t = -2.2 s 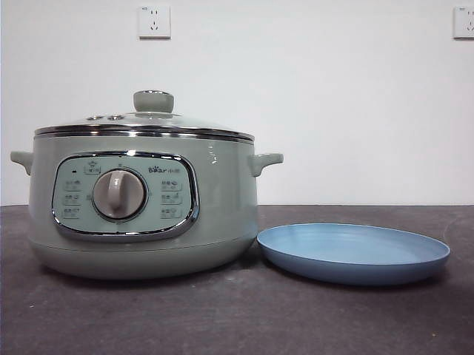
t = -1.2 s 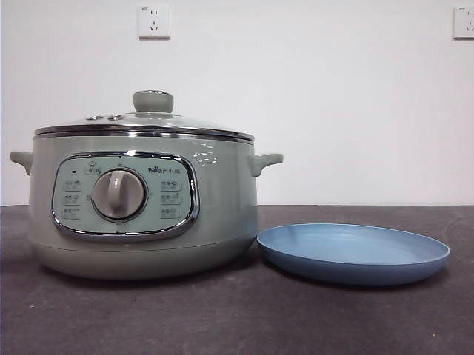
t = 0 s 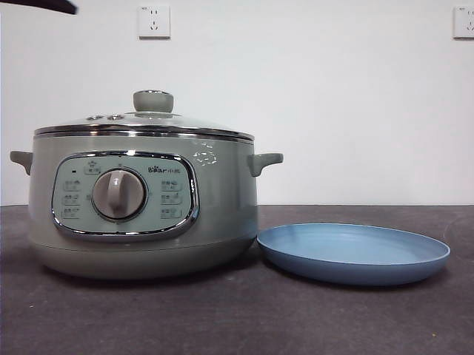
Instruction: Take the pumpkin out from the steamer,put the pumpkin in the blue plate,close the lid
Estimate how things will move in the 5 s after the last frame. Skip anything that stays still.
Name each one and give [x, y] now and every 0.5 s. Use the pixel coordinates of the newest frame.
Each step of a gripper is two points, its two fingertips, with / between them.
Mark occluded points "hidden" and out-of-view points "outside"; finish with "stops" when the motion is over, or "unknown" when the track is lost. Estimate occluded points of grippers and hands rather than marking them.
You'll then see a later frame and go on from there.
glass steamer lid with knob: [144, 122] [144, 122] [144, 122] [144, 122] [138, 113] [104, 64] [51, 15] [17, 19] [8, 27] [11, 25] [16, 19]
left gripper: [76, 11]/[100, 0] [135, 57]/[177, 34] [136, 111]/[182, 98] [138, 112]/[177, 101] [135, 101]/[165, 94] [116, 70]/[145, 67] outside outside outside outside outside
right gripper: outside outside outside outside outside outside [261, 15]/[306, 55] [155, 79]/[220, 110] [123, 172]/[188, 177] [197, 124]/[260, 125] [307, 62]/[372, 57]

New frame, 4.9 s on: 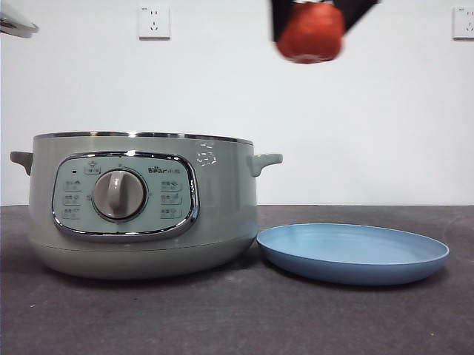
glass steamer lid with knob: [15, 21] [19, 13] [33, 9] [79, 2] [95, 17] [138, 101] [142, 121] stops
orange pumpkin with green stem: [310, 32] [422, 95] [362, 212] [366, 230] stops
left gripper: outside outside outside outside outside [135, 83]/[165, 78] [137, 110]/[169, 103] [130, 98]/[165, 89] [101, 45]/[123, 35] [61, 20]/[74, 8] [36, 32]/[40, 25]
right gripper: [277, 42]/[337, 38] [379, 112]/[454, 104] [322, 225]/[385, 215] [325, 247]/[393, 233] [340, 139]/[405, 142] [373, 13]/[438, 30] [352, 0]/[413, 4] [355, 0]/[416, 5] outside outside outside

